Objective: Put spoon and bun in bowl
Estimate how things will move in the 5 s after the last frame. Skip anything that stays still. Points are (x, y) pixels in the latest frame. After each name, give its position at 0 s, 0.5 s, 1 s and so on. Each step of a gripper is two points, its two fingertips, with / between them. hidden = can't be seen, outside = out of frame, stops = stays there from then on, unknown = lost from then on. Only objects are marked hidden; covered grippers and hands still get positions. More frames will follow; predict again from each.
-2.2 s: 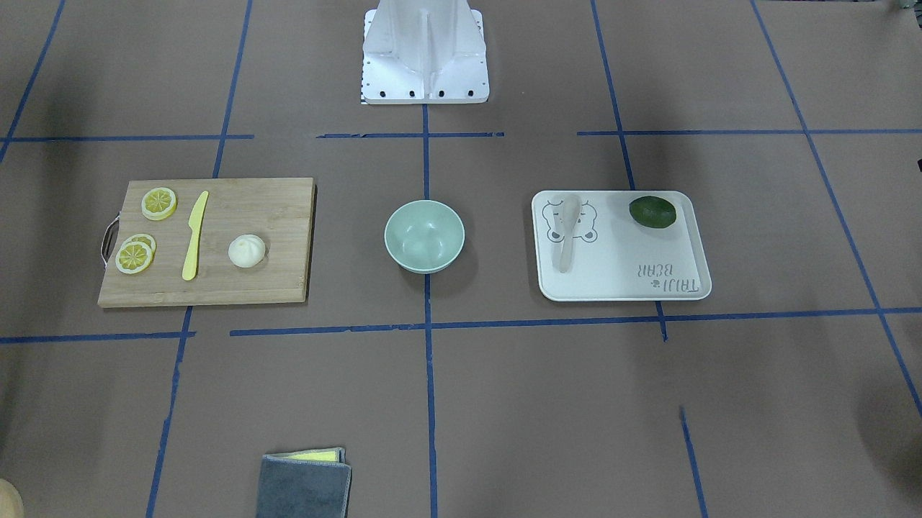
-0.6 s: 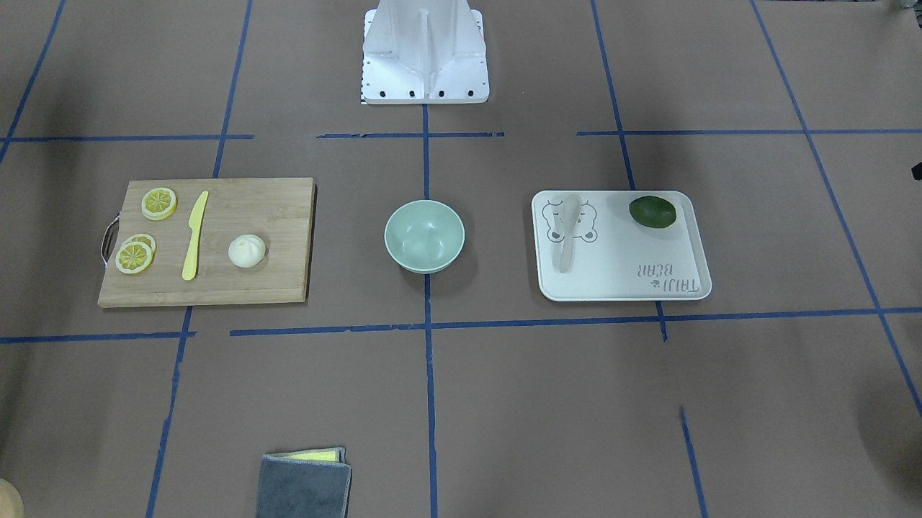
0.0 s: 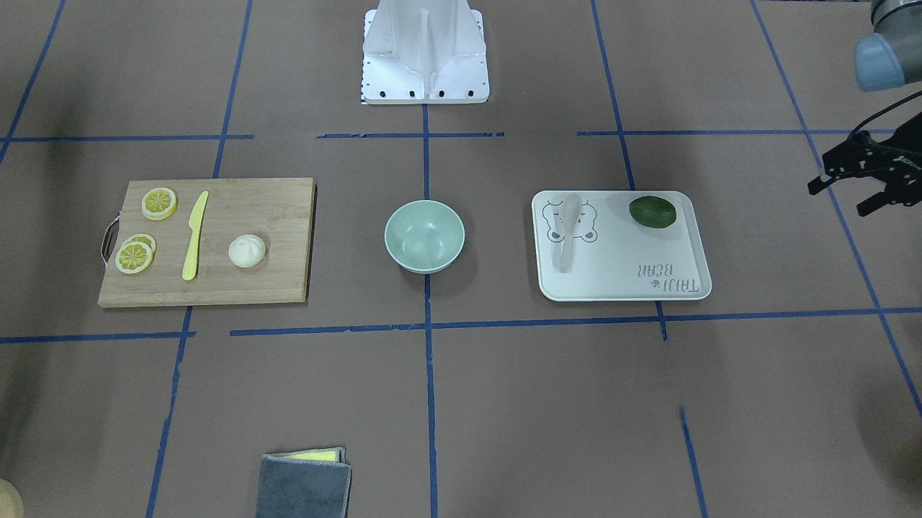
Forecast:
white spoon: (568, 230) (568, 230) (568, 230) (568, 230) (559, 232) (542, 234) (482, 236) (457, 242) (436, 249) (422, 253) (422, 253)
robot's left gripper: (857, 212)/(810, 192) (717, 244)/(670, 227) (612, 255)/(565, 242) (591, 252)/(551, 241) (574, 250)/(558, 245) (548, 247)/(540, 244) (483, 244)/(474, 241) (432, 263)/(423, 259) (423, 258)/(412, 254) (476, 263)/(434, 245) (552, 267)/(507, 249)
robot's right gripper: outside outside outside outside outside outside outside outside (60, 172)/(7, 192) (201, 200)/(148, 212) (265, 231)/(215, 237)

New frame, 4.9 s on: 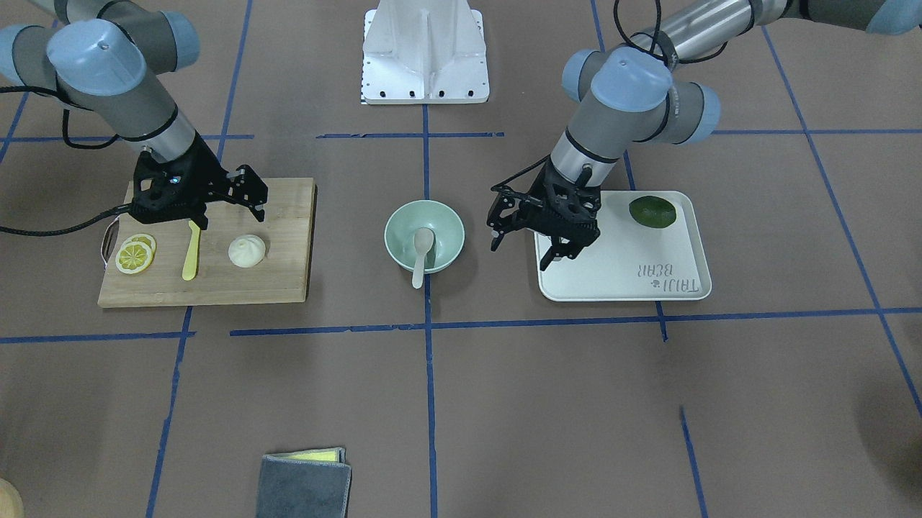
round white bun: (246, 250) (246, 250) (248, 250) (290, 242) (388, 220) (418, 218) (414, 225) (411, 230) stops
robot's left gripper: (541, 267)/(496, 249) (570, 267)/(524, 250) (570, 265)/(524, 248) (618, 264)/(570, 247) (758, 230)/(704, 215) (818, 218)/(760, 202) (830, 215)/(770, 200) (913, 214)/(846, 199) outside outside outside
robot's right gripper: (261, 223)/(209, 230) (271, 252)/(222, 256) (259, 256)/(236, 258) (272, 249)/(265, 249) (389, 221)/(383, 220) (439, 222)/(433, 222) (442, 227)/(398, 224) (322, 223)/(269, 221) (103, 222)/(40, 225) outside outside

